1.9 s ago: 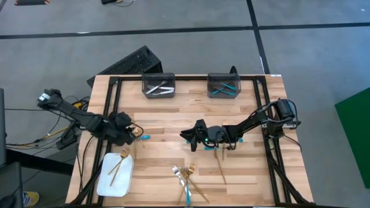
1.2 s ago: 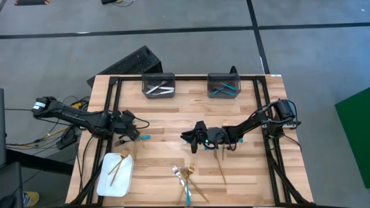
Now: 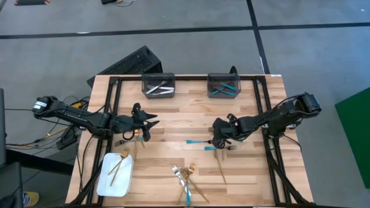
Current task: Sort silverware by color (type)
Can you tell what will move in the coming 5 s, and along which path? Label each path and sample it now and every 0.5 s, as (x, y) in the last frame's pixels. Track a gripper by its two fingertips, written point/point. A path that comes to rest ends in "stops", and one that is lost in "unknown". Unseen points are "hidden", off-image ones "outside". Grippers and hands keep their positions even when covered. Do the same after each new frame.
teal-handled fork: (226, 136) (226, 136) (226, 136) (226, 136) (227, 136) hidden hidden (224, 87) stops
gold fork: (224, 140) (224, 140) (224, 140) (224, 141) (227, 141) (233, 140) (239, 139) (239, 139) (239, 139) hidden hidden
robot's left gripper: (158, 116)/(159, 121) (159, 119)/(161, 123) (162, 120)/(164, 124) (162, 120)/(164, 124) (161, 120)/(163, 125) (161, 118)/(163, 122) (160, 113)/(162, 118) (159, 113)/(161, 117) (158, 110)/(161, 114) (157, 108)/(160, 111) (159, 113)/(161, 117)
robot's right gripper: (216, 131)/(218, 128) (218, 133)/(220, 130) (217, 131)/(219, 128) (217, 136)/(220, 129) (219, 139)/(222, 133) (217, 124)/(218, 124) (214, 90)/(215, 89) (217, 86)/(218, 83) (230, 108)/(235, 104) (238, 131)/(242, 130) (244, 138)/(248, 137)

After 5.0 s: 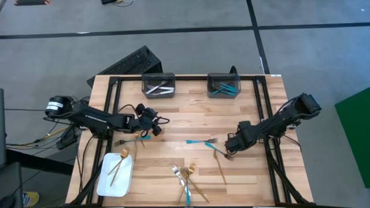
gold fork: hidden hidden hidden hidden (205, 122) (194, 127) (184, 132) (180, 135) (178, 133) (179, 135) (162, 145)
robot's left gripper: (159, 113)/(161, 117) (159, 114)/(161, 117) (158, 114)/(161, 117) (162, 115)/(164, 120) (163, 118)/(164, 122) (174, 127)/(174, 132) (187, 131)/(186, 139) (186, 134)/(186, 138) (184, 132)/(183, 138) (183, 137)/(183, 138) (165, 147)/(165, 148)
robot's right gripper: (244, 138)/(248, 137) (242, 134)/(246, 135) (240, 137)/(244, 138) (227, 132)/(228, 132) (201, 120)/(201, 120) (187, 123)/(188, 122) (180, 131)/(180, 131) (177, 134)/(177, 134) (178, 134)/(178, 134) (177, 136)/(178, 135) (184, 125)/(188, 120)

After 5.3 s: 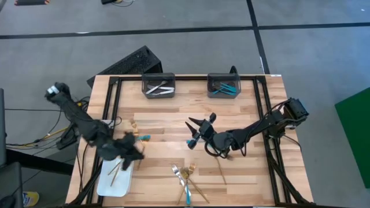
gold fork: (142, 155) (119, 165) (119, 168) stops
teal-handled fork: (202, 141) (202, 141) (202, 141) (202, 141) (202, 141) (202, 141) (202, 141) (203, 141) (213, 120) (221, 99) (223, 89)
robot's left gripper: (144, 157)/(144, 158) (121, 165)/(121, 166) (118, 161)/(120, 165) (133, 148)/(134, 152) (145, 138)/(146, 142) (149, 135)/(150, 139) (149, 130)/(151, 134) stops
robot's right gripper: (185, 122)/(189, 118) (185, 122)/(189, 117) (187, 127)/(190, 122) (199, 147)/(201, 145) (218, 164)/(220, 162) (218, 156)/(220, 154) (204, 145)/(205, 143) (205, 143)/(206, 140) (209, 135)/(209, 135) (224, 95)/(224, 94) (225, 90)/(226, 88)

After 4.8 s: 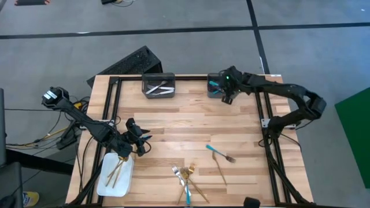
gold fork: (220, 168) (220, 168) (220, 168) (220, 168) hidden hidden (186, 136) (180, 134) (174, 133) (172, 135) (137, 157)
robot's left gripper: (150, 131)/(152, 135) (150, 131)/(152, 134) (150, 129)/(152, 132) (150, 126)/(152, 130) (150, 126)/(152, 130) (152, 128)/(154, 132) (162, 133)/(163, 138) (165, 131)/(165, 138) (174, 131)/(173, 139) (176, 138)/(176, 138) (141, 155)/(141, 155)
robot's right gripper: (224, 89)/(224, 88) (224, 95)/(228, 90) (219, 133)/(221, 128) (215, 159)/(217, 155) (214, 164)/(216, 160) (203, 143)/(204, 142) (180, 132)/(180, 132) (174, 128)/(174, 128) (171, 132)/(171, 131) (171, 136)/(171, 134) (171, 123)/(174, 117)

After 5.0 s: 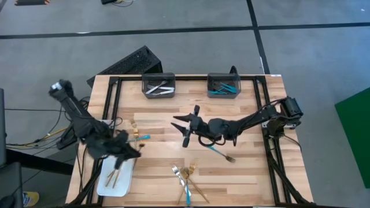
gold fork: (120, 170) (120, 170) (119, 175) (119, 180) stops
gold fork: (137, 157) (124, 161) (123, 164) (123, 168) stops
robot's left gripper: (141, 155)/(141, 155) (125, 160)/(125, 160) (122, 159)/(123, 162) (128, 152)/(129, 156) (136, 136)/(137, 140) (130, 127)/(133, 131) (129, 124)/(134, 129) (133, 128)/(137, 132) (140, 129)/(141, 130) (148, 127)/(149, 127) (142, 122)/(146, 125)
robot's right gripper: (171, 123)/(174, 117) (172, 121)/(175, 115) (173, 123)/(176, 116) (179, 136)/(181, 130) (172, 132)/(175, 128) (156, 136)/(159, 132) (158, 140)/(160, 135) (159, 142)/(162, 137) (161, 143)/(163, 138) (163, 148)/(165, 143) (164, 146)/(167, 141)

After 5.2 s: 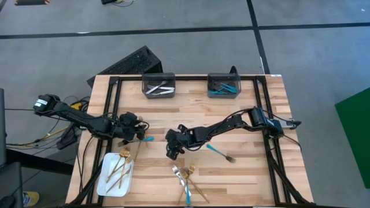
teal-handled fork: (136, 141) (136, 141) (136, 141) (136, 141) (136, 141) (136, 141) (136, 141) (135, 141) (134, 138) (140, 133) hidden
gold fork: (139, 145) (139, 145) (139, 145) (139, 145) (139, 145) (139, 145) (138, 143) (136, 142) hidden hidden (145, 132)
robot's left gripper: (141, 122)/(146, 125) (146, 124)/(151, 128) (149, 126)/(154, 130) (151, 126)/(155, 130) (150, 126)/(155, 130) (149, 124)/(153, 129) (140, 132)/(144, 136) (136, 136)/(141, 140) (140, 134)/(141, 135) (147, 130)/(147, 130) (149, 129)/(149, 129)
robot's right gripper: (167, 146)/(170, 141) (175, 136)/(177, 130) (184, 129)/(187, 124) (173, 138)/(177, 133) (183, 130)/(186, 125) (187, 131)/(190, 128) stops

